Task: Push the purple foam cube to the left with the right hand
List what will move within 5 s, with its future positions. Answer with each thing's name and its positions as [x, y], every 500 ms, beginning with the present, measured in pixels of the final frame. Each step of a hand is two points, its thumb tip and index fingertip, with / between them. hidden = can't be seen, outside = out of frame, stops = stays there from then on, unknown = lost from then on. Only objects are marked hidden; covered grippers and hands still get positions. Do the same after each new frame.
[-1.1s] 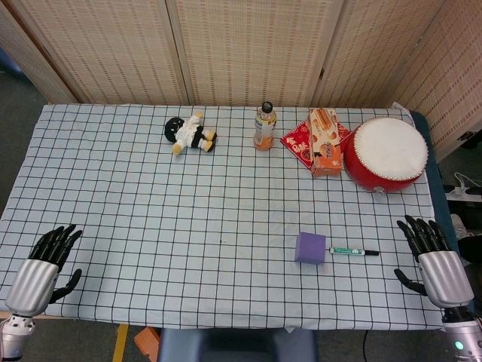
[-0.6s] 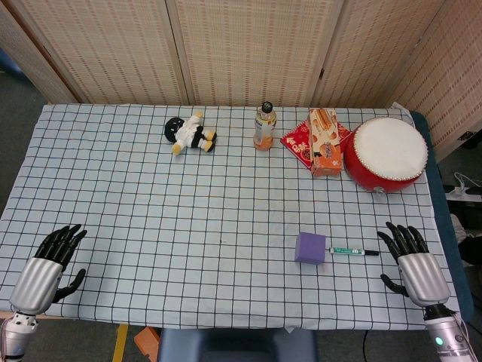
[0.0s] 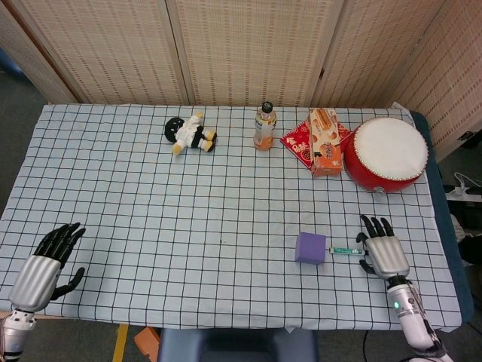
purple foam cube: [310, 248] [310, 248] [310, 248] [310, 248] [310, 248] [306, 248] [294, 248] [266, 251] [239, 255] [212, 260] [204, 265]
green marker pen with black cap: [354, 252] [354, 252] [354, 253] [353, 256] [355, 258] [349, 253] [332, 248] [304, 248] [276, 248] [249, 248] [242, 256]
left robot hand: [83, 268]/[85, 228] [81, 267]/[84, 228] [81, 266]/[84, 227] [80, 267]/[83, 228] [78, 268]/[81, 228] [79, 268]/[81, 229] [79, 268]/[81, 229] [79, 269]/[81, 229] [78, 268]/[79, 228] [76, 268]/[77, 228] [73, 267]/[73, 227]
right robot hand: [361, 261]/[358, 239] [350, 257]/[348, 241] [345, 257]/[343, 244] [343, 260]/[341, 248] [345, 262]/[343, 250] [337, 258]/[337, 245] [319, 253]/[317, 241] [292, 253]/[289, 241] [266, 253]/[261, 241] [240, 255]/[234, 244] [233, 262]/[227, 250]

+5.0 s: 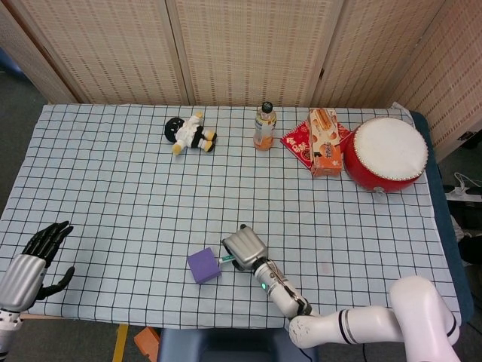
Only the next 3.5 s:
purple foam cube: [204, 265] [197, 266] [176, 268] [161, 268] stops
green marker pen with black cap: [242, 256] [238, 259] [214, 261] [214, 255] [253, 244] [306, 251] [314, 249] [313, 247]
right robot hand: [233, 262]/[227, 250] [228, 267]/[221, 255] [205, 268]/[198, 257] [205, 262]/[199, 251] [243, 251]/[236, 238] [298, 259]/[290, 239] [333, 256]/[325, 220] [368, 249]/[369, 206]

